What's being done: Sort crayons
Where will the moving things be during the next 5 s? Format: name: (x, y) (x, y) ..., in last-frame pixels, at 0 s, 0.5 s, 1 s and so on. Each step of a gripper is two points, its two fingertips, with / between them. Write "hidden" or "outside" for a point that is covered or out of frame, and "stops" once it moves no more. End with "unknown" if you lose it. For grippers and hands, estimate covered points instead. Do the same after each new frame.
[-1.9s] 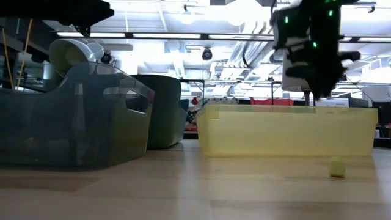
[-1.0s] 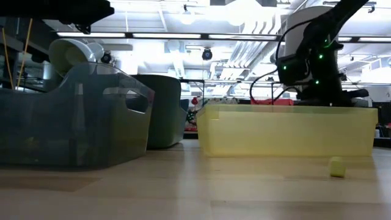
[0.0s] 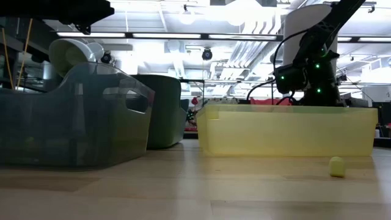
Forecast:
black marker: hidden hidden hidden (324, 101) (262, 55) (219, 26) (210, 22) (202, 18) (194, 23) (164, 75) (145, 82)
robot's left gripper: (113, 12)/(110, 7) (113, 12)/(110, 7) (113, 11)/(109, 6) (113, 11)/(109, 6) (113, 11)/(109, 6) (113, 10)/(109, 5) (113, 10)/(109, 5) (112, 15)/(109, 11) (112, 17)/(108, 16) (114, 24)/(112, 23) (114, 26)/(112, 24)
robot's right gripper: (335, 143)/(340, 140) (338, 146)/(343, 144) (346, 144)/(346, 144) (340, 112)/(340, 112) (262, 64)/(262, 64) (197, 4)/(197, 4) (195, 6)/(195, 7) (195, 12)/(196, 12) (195, 32)/(195, 32) (155, 85)/(155, 85) (155, 90)/(158, 92)

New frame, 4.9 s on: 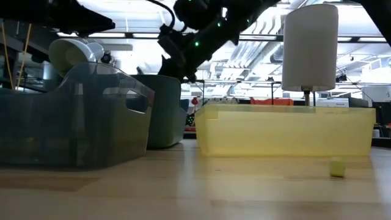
robot's left gripper: (114, 26)/(112, 24) (114, 28)/(111, 25) (114, 27)/(112, 24) (115, 22)/(112, 18) (113, 16)/(110, 10) outside outside outside outside outside outside
robot's right gripper: (152, 91)/(153, 91) (183, 64)/(186, 66) (240, 53)/(243, 55) (236, 9)/(237, 19) (236, 8)/(237, 18) (236, 8)/(237, 18) (236, 9)/(237, 20) stops

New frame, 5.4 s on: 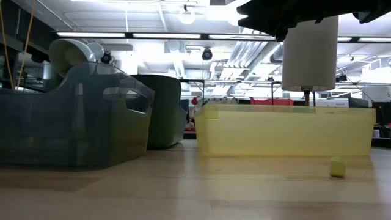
dark grey marker: hidden hidden hidden hidden (113, 7) (134, 18) (156, 28) (168, 33) (168, 30) (168, 26) (167, 23)
robot's left gripper: outside outside outside outside (115, 23)/(115, 23) (148, 34)/(148, 34) (164, 44)/(164, 44) (166, 49)/(166, 49) (166, 45)/(166, 45) (166, 40)/(166, 40) (166, 40)/(166, 40)
robot's right gripper: (236, 12)/(237, 22) (236, 12)/(237, 22) (236, 12)/(237, 23) (236, 13)/(238, 23) (236, 14)/(237, 24) (227, 23)/(230, 32) (182, 18)/(187, 26) (168, 18)/(174, 28) (165, 21)/(170, 32) (165, 20)/(170, 30) (165, 19)/(167, 26)

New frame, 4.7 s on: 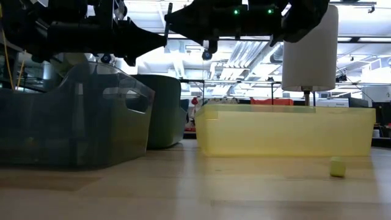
dark grey marker: (167, 25) (167, 22) (169, 20) (172, 22) (165, 46) (153, 87) hidden hidden hidden hidden hidden
robot's left gripper: (166, 40)/(166, 40) (166, 40)/(166, 40) (173, 40)/(173, 40) (169, 33)/(169, 33) (164, 60)/(164, 60) (138, 104)/(138, 104) (137, 116)/(137, 116) (146, 104)/(149, 103) (134, 6)/outside outside outside
robot's right gripper: (165, 19)/(168, 27) (164, 18)/(167, 24) (164, 18)/(167, 25) (164, 22)/(166, 28) (171, 23)/(173, 28) (178, 28)/(181, 33) (179, 29)/(182, 34) (179, 29)/(181, 34) (178, 27)/(180, 32) (178, 27)/(180, 32) (180, 9)/(181, 15)

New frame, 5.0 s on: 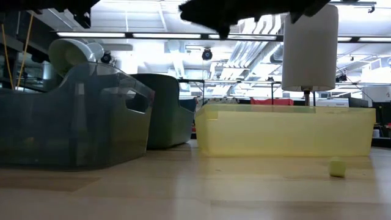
robot's right gripper: (180, 9)/(181, 15) outside outside outside outside outside outside outside outside outside outside

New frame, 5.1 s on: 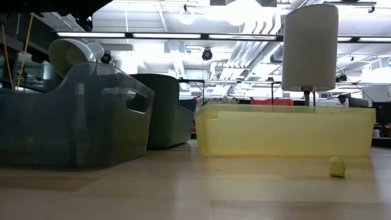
red pen: hidden hidden (241, 10) (176, 20) (222, 47) (241, 24) (218, 5) (218, 8) hidden hidden hidden
robot's left gripper: outside outside outside outside (111, 1)/outside (115, 3)/outside stops
robot's right gripper: outside outside (273, 26)/(273, 26) (164, 39)/(164, 39) (236, 56)/(236, 56) (234, 19)/(234, 19) (216, 8)/(216, 8) (216, 11)/(216, 12) (233, 80)/(233, 80) (238, 119)/(238, 119) (238, 137)/(237, 137)

